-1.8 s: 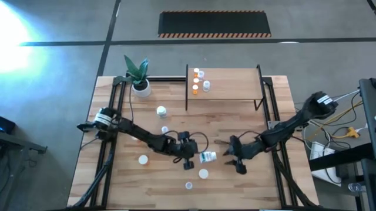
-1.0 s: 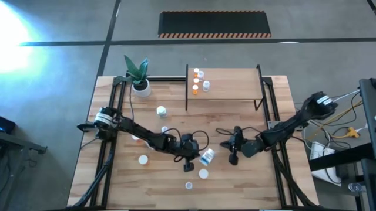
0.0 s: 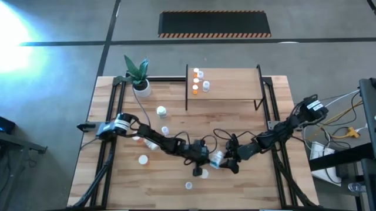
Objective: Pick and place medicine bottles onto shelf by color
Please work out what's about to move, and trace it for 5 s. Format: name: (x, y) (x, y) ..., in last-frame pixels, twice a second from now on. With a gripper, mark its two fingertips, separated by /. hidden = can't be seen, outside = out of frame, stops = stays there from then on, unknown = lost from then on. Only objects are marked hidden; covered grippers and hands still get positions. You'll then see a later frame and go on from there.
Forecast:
large white medicine bottle with teal label: (217, 159) (218, 159) (221, 158) (224, 157) (224, 155) (223, 153) (223, 151) (224, 147) (225, 143) (223, 145) (220, 150)
robot's left gripper: (211, 161)/(211, 162) (213, 158)/(213, 158) (203, 144)/(203, 145) (201, 143)/(201, 143) (193, 145)/(193, 145) (186, 145)/(186, 145) (191, 145)/(191, 145) stops
robot's right gripper: (219, 166)/(220, 158) (217, 164)/(218, 157) (219, 162)/(219, 155) (227, 157)/(225, 149) (227, 159)/(222, 149) (235, 160)/(238, 149) (224, 165)/(225, 162) (235, 143)/(235, 143) (235, 143)/(235, 138) (225, 149)/(224, 141) (218, 154)/(217, 142)

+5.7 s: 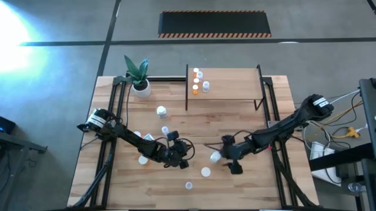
large white medicine bottle with teal label: (216, 157) (214, 160) (213, 161) (218, 135) (226, 86) (228, 71) (235, 70) stops
robot's left gripper: (192, 146)/(192, 146) (192, 146)/(192, 146) (192, 146)/(192, 146) (192, 146)/(192, 146) (193, 145)/(193, 146) (193, 145)/(193, 146) (193, 145)/(193, 146) (193, 145)/(193, 146) (193, 147)/(193, 147) (180, 131)/(180, 131) (156, 108)/(160, 112)
robot's right gripper: (222, 166)/(220, 155) (219, 166)/(219, 155) (214, 165)/(213, 158) (217, 141)/(218, 135) (227, 79)/(229, 75) (228, 71)/(229, 68) (236, 69)/(238, 64) (241, 73)/(245, 64) (237, 84)/(240, 79) (230, 116)/(230, 113) (229, 136)/(229, 133)

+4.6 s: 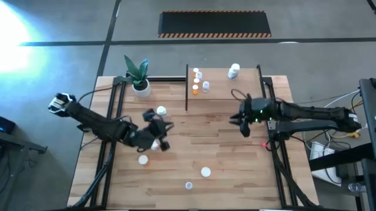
square white medicine bottle: (162, 112) (165, 115) (167, 118) (174, 120) (180, 121) (182, 122) (196, 132) (197, 133) (200, 129) stops
small white medicine bottle: hidden hidden (165, 131) hidden hidden hidden hidden hidden hidden (156, 128) (156, 128)
robot's left gripper: (174, 124)/(175, 125) (153, 104)/(157, 107) (160, 114)/(160, 114) (166, 122)/(166, 122) (180, 132)/(180, 132) (174, 118)/(174, 118) (198, 126)/(198, 126) (196, 124)/(196, 124) (196, 138)/(196, 138) (191, 131)/(191, 131) (192, 129)/(192, 129)
robot's right gripper: (229, 122)/(230, 118) (228, 137)/(228, 134) (226, 138)/(226, 135) (226, 138)/(226, 135) (224, 139)/(224, 136) (208, 141)/(208, 134) (203, 138)/(204, 128) (198, 137)/(200, 128) (208, 127)/(210, 120) (201, 132)/(204, 123) (195, 130)/(198, 120)

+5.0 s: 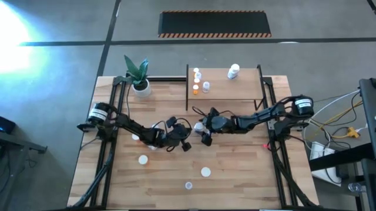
square white medicine bottle: (199, 128) (204, 126) (233, 96) (235, 85) (233, 81) stops
robot's right gripper: (195, 130)/(198, 120) (200, 126)/(202, 120) (230, 96)/(233, 90) (232, 82)/(233, 77) (232, 78)/(235, 69) (235, 67)/(236, 65) (239, 64)/(239, 64) (242, 61)/(243, 61) (241, 63)/(241, 63) (249, 61)/(249, 61) (233, 74)/(234, 74)

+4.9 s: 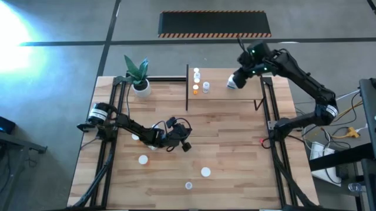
square white medicine bottle: (233, 81) (235, 82) (243, 80) (248, 79) stops
large white medicine bottle with teal label: (150, 142) (150, 142) (150, 142) hidden (150, 142) (152, 142) (184, 151) (200, 156) (207, 158) (207, 157) (214, 159)
robot's left gripper: (192, 129)/(192, 129) (192, 129)/(192, 129) (192, 129)/(192, 129) (192, 129)/(192, 129) (181, 134)/(181, 135) (149, 140)/(150, 140) (179, 150)/(179, 150) (193, 148)/(193, 148) (194, 150)/(194, 150) (200, 157)/(200, 157) (201, 156)/(201, 156)
robot's right gripper: (234, 73)/(234, 73) (234, 77)/(234, 77) (245, 79)/(245, 78) (248, 72)/(248, 72) (233, 100)/(233, 100) (227, 126)/(227, 126) (228, 127)/(228, 127) (228, 146)/(228, 145) (218, 158)/(217, 149) (209, 164)/(209, 153) (218, 159)/(217, 151)

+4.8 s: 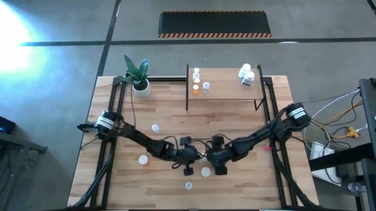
large white medicine bottle with teal label: (208, 157) (223, 162) (226, 165) (222, 160) (218, 155) (213, 140) (213, 142) (213, 142) (225, 126) (237, 110) (248, 90)
robot's left gripper: (200, 157)/(200, 157) (209, 158)/(209, 161) (224, 156)/(221, 171) (230, 160)/(226, 172) (226, 159)/(225, 166) (213, 137)/(215, 142) (214, 137)/(215, 148) (204, 133)/(205, 146) (203, 133)/(206, 146) (206, 131)/(209, 145) (209, 131)/(212, 145)
robot's right gripper: (211, 161)/(210, 152) (224, 168)/(219, 161) (228, 171)/(221, 163) (227, 170)/(220, 163) (227, 166)/(220, 155) (226, 144)/(227, 133) (222, 145)/(223, 136) (214, 144)/(216, 133) (210, 143)/(211, 137) (233, 112)/(235, 106) (245, 89)/(248, 84)

